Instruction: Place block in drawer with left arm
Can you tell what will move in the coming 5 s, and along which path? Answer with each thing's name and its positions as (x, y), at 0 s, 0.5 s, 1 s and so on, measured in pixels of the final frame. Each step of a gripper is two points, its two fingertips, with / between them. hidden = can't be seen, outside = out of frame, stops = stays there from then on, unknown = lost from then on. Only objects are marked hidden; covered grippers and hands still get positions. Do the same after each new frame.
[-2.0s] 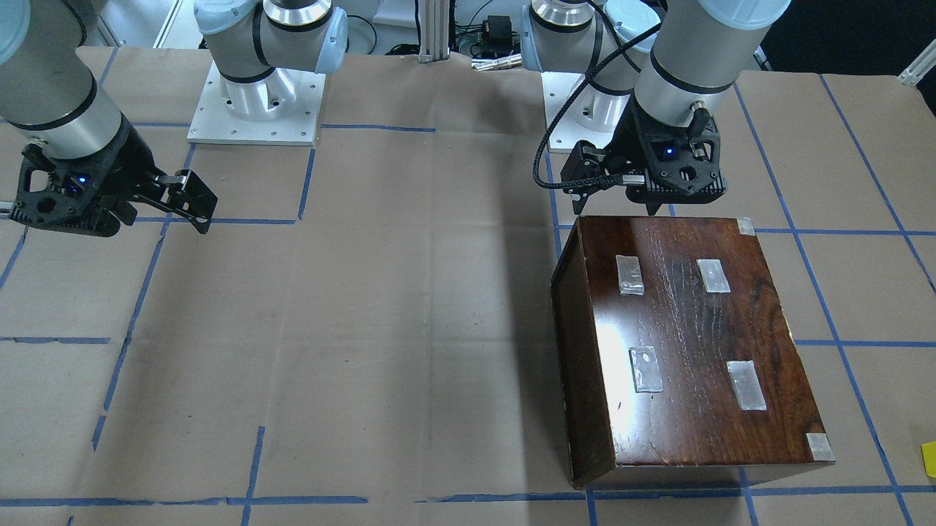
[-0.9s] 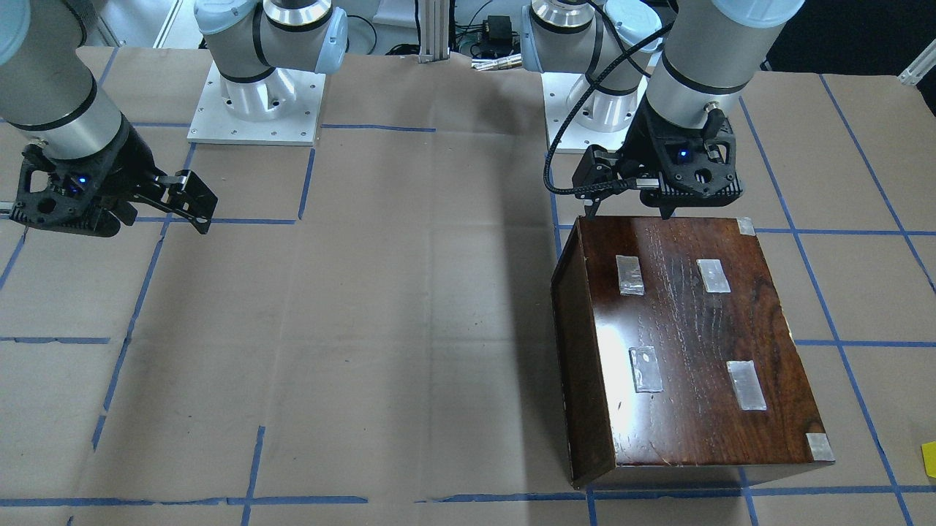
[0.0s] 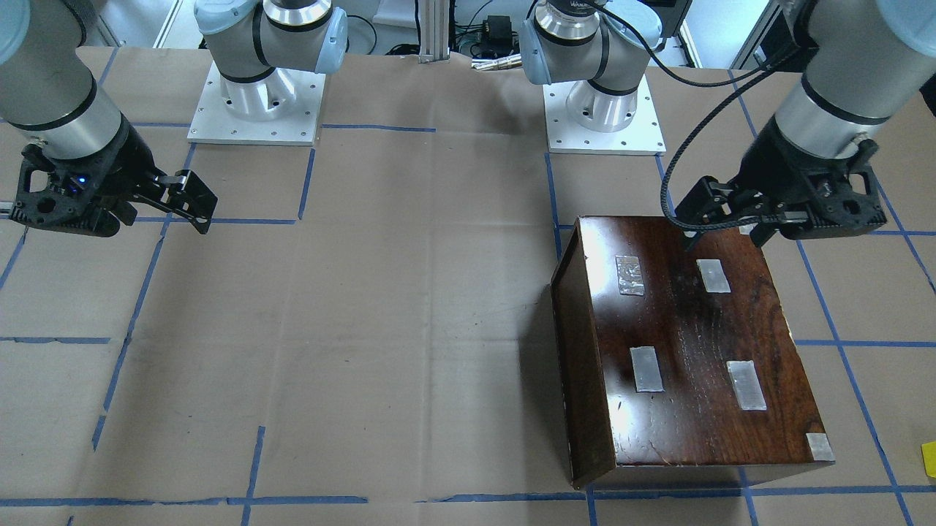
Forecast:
robot's left gripper: (751, 242)/(686, 246) (830, 259)/(769, 259) (875, 284)/(821, 278) (864, 302)/(818, 292) (841, 313)/(799, 302) (823, 324)/(784, 314) (814, 333)/(776, 323) (810, 338)/(773, 329) (817, 339)/(779, 331) (831, 338)/(791, 330) (849, 334)/(809, 326)

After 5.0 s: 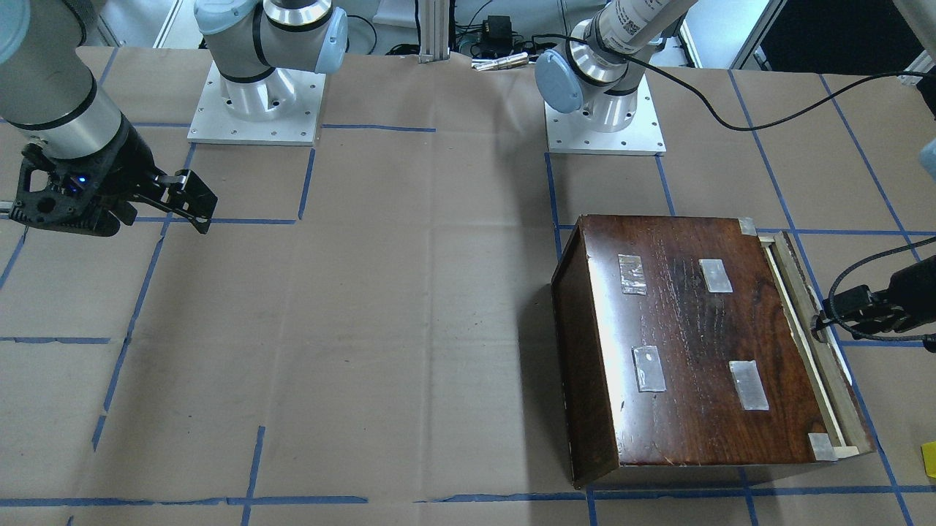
light wooden drawer: (749, 345) (760, 345) (772, 345) (777, 345) (787, 345) (797, 345) stops
robot's left gripper: (850, 334)/(810, 326) (861, 333)/(820, 325) (882, 332)/(839, 324) (890, 332)/(846, 324) (906, 325)/(863, 317) (923, 322)/(878, 314) outside/(916, 321) outside outside outside outside

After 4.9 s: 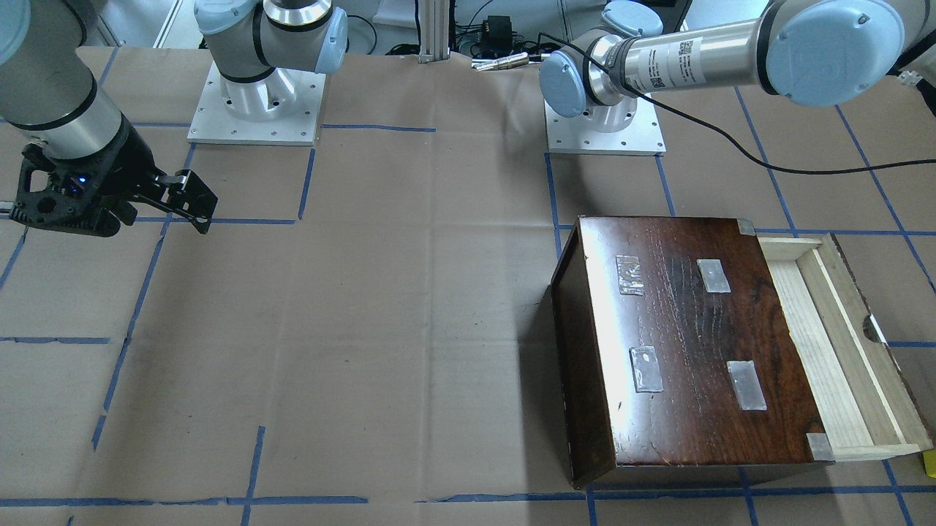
yellow block: (933, 459) (933, 459) (933, 462) (933, 466) hidden hidden hidden hidden (847, 291) (834, 301) (816, 311)
robot's left gripper: outside outside outside/(934, 447) outside/(932, 454) outside outside outside outside/(918, 291) (876, 283)/(839, 282) (832, 294)/(798, 294) (818, 308)/(786, 309)

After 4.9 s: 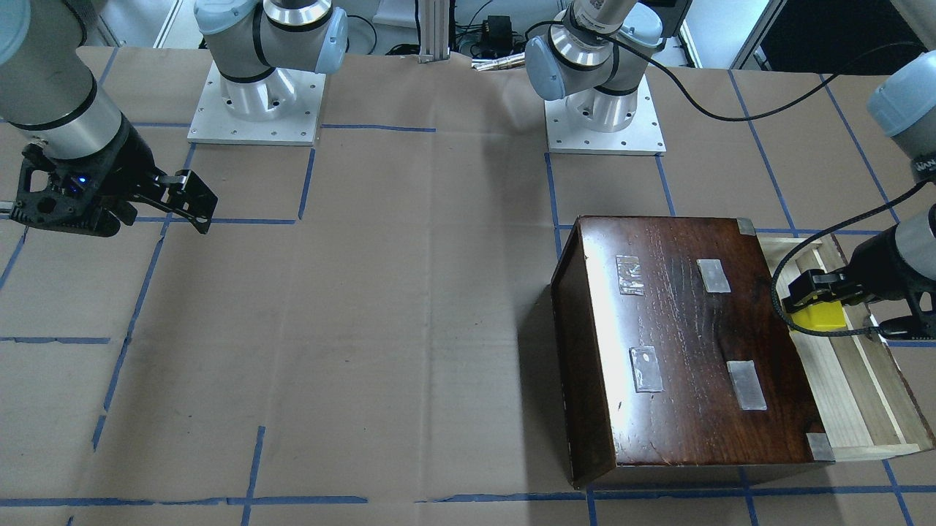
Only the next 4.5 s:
yellow block: (819, 313) (807, 304) (795, 296) stops
robot's left gripper: (821, 306)/(788, 306) (816, 314)/(783, 314) (855, 306)/(796, 307) (873, 278)/(810, 282) (830, 259)/(765, 268) (744, 244)/(678, 253) (679, 233)/(611, 236) (654, 219)/(587, 218) stops

